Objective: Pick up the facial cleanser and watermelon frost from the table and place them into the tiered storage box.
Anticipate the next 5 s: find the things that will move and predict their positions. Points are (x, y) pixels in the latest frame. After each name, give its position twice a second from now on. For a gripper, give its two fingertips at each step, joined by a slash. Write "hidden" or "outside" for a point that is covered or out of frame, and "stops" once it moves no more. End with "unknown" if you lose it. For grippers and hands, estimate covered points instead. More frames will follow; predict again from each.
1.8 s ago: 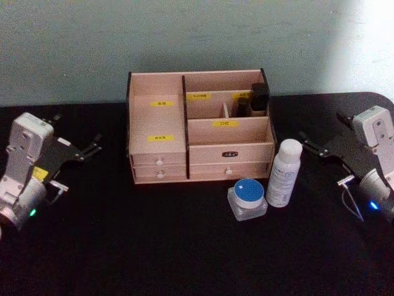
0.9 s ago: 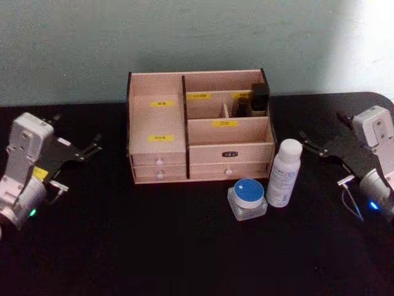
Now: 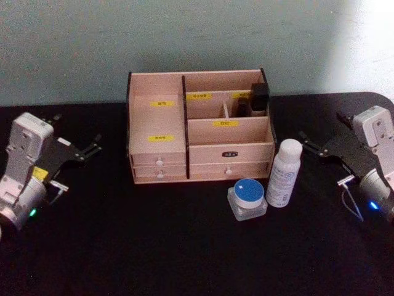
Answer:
white spray bottle: (284, 173) (284, 173) (284, 173) (284, 173) (284, 173) (284, 173) (284, 173) (284, 173) (285, 171) (288, 166) (292, 160)
robot's right gripper: (303, 133)/(339, 113) (305, 138)/(341, 118) (313, 160)/(348, 138) (304, 187)/(335, 162) (285, 188)/(315, 166) (278, 179)/(308, 160) (268, 174)/(297, 154) (266, 174)/(296, 154) (268, 171)/(293, 155) (272, 169)/(289, 157) (279, 159)/(297, 146)

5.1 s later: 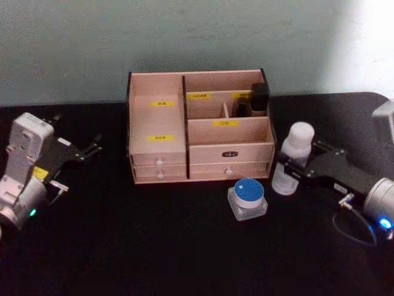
white spray bottle: (292, 159) (279, 130) (261, 102) (239, 84) (225, 79) (217, 80) (215, 82) (215, 83) (217, 80) (215, 79) (214, 84)
robot's right gripper: (282, 153)/(300, 141) (276, 122)/(294, 110) (250, 97)/(268, 86) (226, 75)/(244, 64) (213, 71)/(231, 60) (205, 74)/(223, 63) (203, 77)/(221, 67) (204, 79)/(222, 69) (206, 76)/(224, 66) (204, 73)/(222, 63) (203, 71)/(221, 61)

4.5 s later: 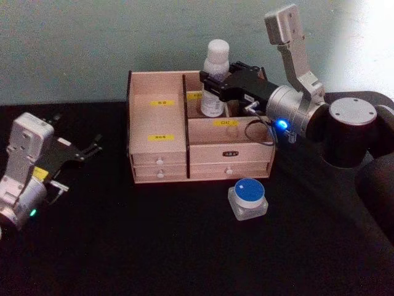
white spray bottle: (215, 79) (214, 84) (212, 89) (211, 94) (212, 97) (212, 99) stops
robot's right gripper: (204, 73)/(222, 63) (203, 71)/(221, 61) (202, 78)/(220, 68) (201, 90)/(218, 80) (202, 94)/(219, 84) (202, 95)/(219, 85) (197, 99)/(225, 82) (198, 93)/(227, 76) (210, 97)/(240, 78) (228, 136)/(255, 112) (238, 168)/(263, 142)

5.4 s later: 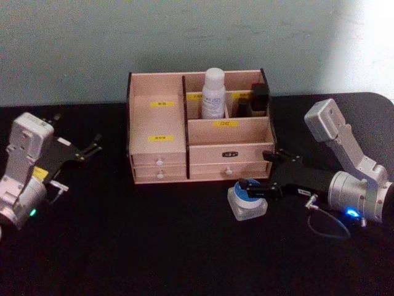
clear jar with blue lid: (247, 199) (247, 199) (247, 199) (247, 199) (247, 199) (247, 199) (247, 199) (247, 196) (239, 169) (217, 131) (189, 110)
robot's right gripper: (242, 180)/(265, 153) (241, 192)/(264, 165) (241, 197)/(263, 170) (239, 201)/(262, 175) (237, 202)/(259, 176) (237, 202)/(259, 176) (240, 198)/(256, 179) (240, 195)/(256, 176) (233, 168)/(250, 149) (212, 127)/(230, 108) (182, 106)/(201, 89)

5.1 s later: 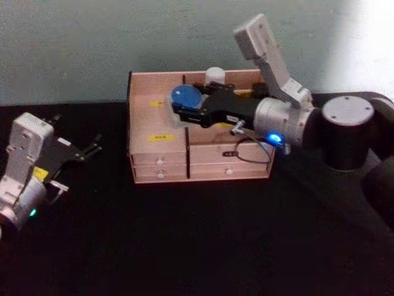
clear jar with blue lid: (183, 107) (162, 102) (160, 112) (162, 115) stops
robot's right gripper: (176, 103)/(195, 86) (153, 99)/(172, 82) (151, 110)/(170, 95) (153, 113)/(172, 98) (150, 116)/(175, 96) (151, 109)/(177, 88) (174, 65)/(205, 47) (249, 41)/(285, 30) (291, 74)/(329, 69) (292, 109)/(328, 104) (292, 110)/(328, 104)

